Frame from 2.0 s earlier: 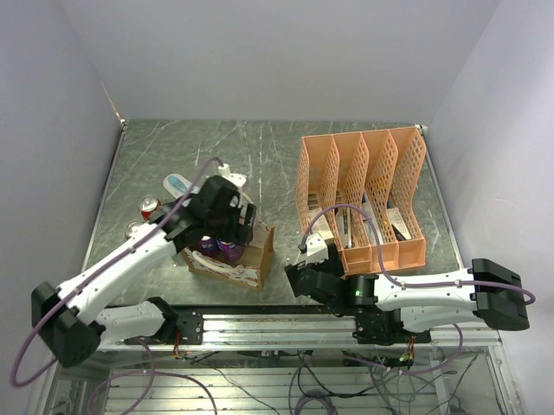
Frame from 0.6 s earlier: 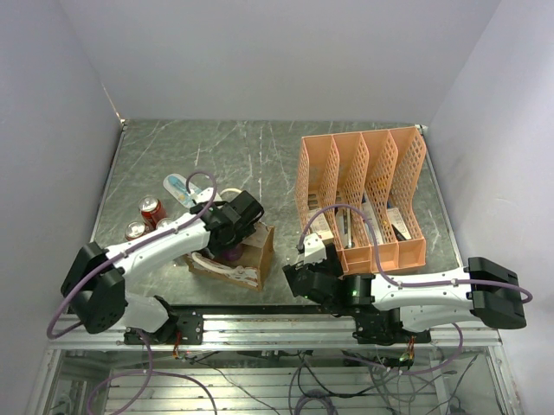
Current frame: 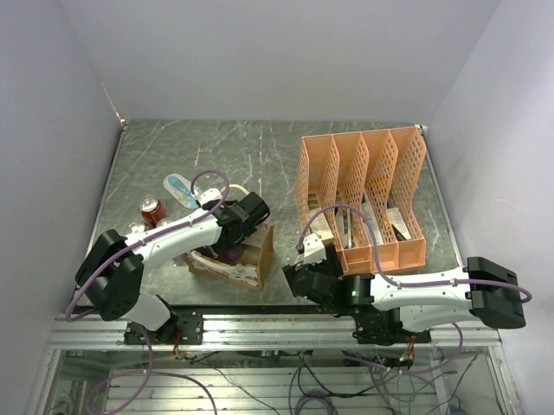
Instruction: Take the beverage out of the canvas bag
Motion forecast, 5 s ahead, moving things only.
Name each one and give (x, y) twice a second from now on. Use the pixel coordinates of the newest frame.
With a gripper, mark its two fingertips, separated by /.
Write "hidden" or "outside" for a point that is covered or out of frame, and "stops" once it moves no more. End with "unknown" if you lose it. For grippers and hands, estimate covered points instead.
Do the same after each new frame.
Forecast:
purple soda can: (230, 248) (230, 247) (231, 243) (229, 237) (213, 224) (197, 214) hidden hidden hidden hidden hidden
robot's left gripper: (219, 248)/(243, 232) (220, 249)/(240, 235) (220, 244)/(239, 230) (217, 238)/(238, 226) (202, 228)/(225, 219) (152, 224)/(175, 209) (141, 251)/(161, 231) (146, 265)/(162, 244) (150, 272)/(165, 251) (156, 273)/(172, 253) (159, 274)/(174, 254)

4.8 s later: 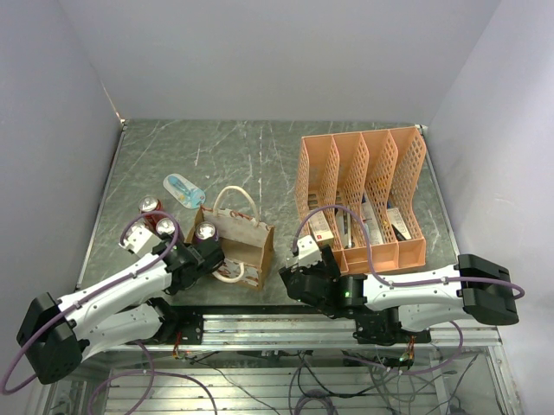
robot's left gripper: (158, 273)/(173, 254) (160, 275)/(174, 255) (161, 276)/(175, 256) (158, 275)/(174, 249) (151, 254)/(169, 228) (185, 218)/(212, 211) (218, 231)/(244, 228) (208, 246)/(235, 236) (200, 246)/(226, 232) (196, 245)/(219, 228) (193, 244)/(216, 227)

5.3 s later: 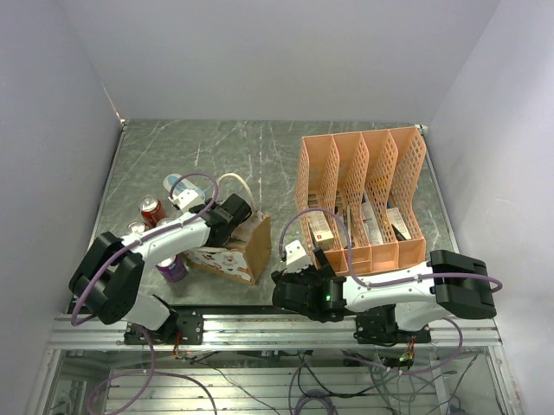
purple soda can: hidden hidden (223, 236) (223, 231) (223, 223) (194, 215) hidden hidden hidden hidden hidden
robot's left gripper: (195, 243)/(215, 226) (200, 243)/(219, 230) (209, 237)/(228, 225) (211, 235)/(232, 226) (209, 222)/(229, 215) (180, 211)/(204, 204) (137, 229)/(163, 216) (113, 222)/(133, 203) (96, 261)/(106, 236) (111, 278)/(117, 253) (126, 288)/(129, 264)

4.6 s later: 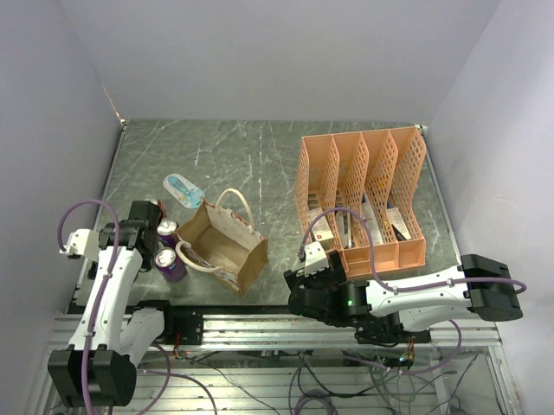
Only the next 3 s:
robot's left gripper: (116, 282)/(121, 257) (128, 288)/(132, 264) (135, 287)/(138, 264) (134, 287)/(136, 256) (114, 253)/(120, 220) (142, 171)/(177, 163) (150, 179)/(186, 186)
robot's right gripper: (294, 275)/(325, 262) (294, 275)/(325, 262) (294, 275)/(325, 262) (294, 275)/(325, 262) (300, 268)/(331, 257) (341, 191)/(376, 197) (392, 182)/(430, 190)

